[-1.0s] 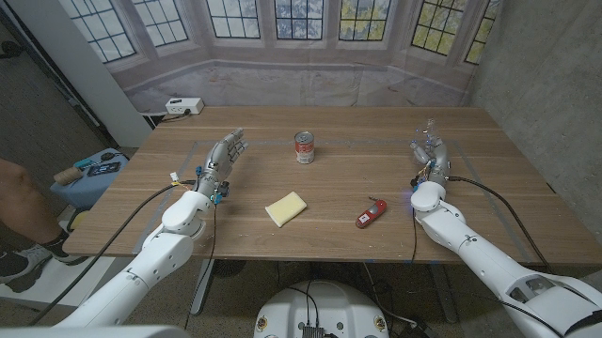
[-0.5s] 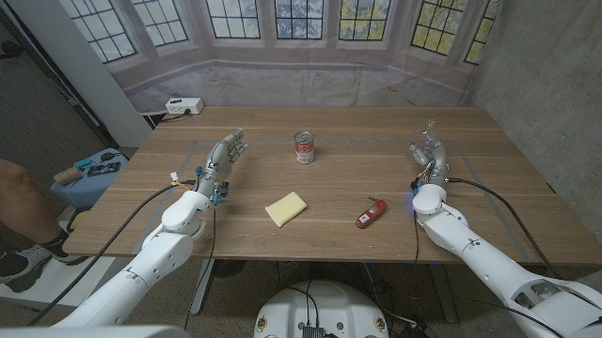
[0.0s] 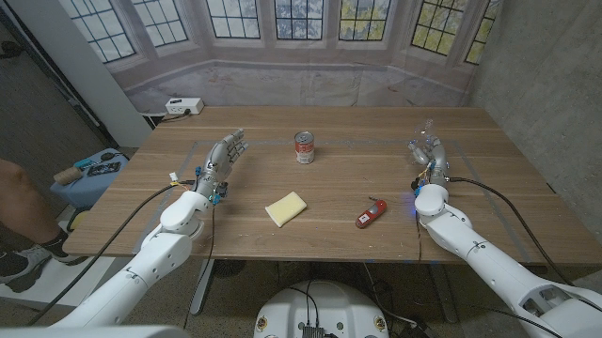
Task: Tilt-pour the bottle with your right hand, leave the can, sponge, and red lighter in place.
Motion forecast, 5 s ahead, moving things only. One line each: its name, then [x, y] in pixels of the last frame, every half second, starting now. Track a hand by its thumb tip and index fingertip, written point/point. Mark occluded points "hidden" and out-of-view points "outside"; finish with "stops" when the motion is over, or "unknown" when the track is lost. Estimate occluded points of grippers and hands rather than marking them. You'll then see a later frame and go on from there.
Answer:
right robot hand: [409, 144]/[425, 136] [408, 143]/[424, 134] [408, 141]/[425, 133] [408, 140]/[425, 131] [408, 138]/[425, 130] [413, 135]/[432, 128] [419, 131]/[440, 126] [428, 124]/[444, 125] [438, 122]/[441, 126] [440, 121]/[439, 127] [444, 120]/[439, 126]

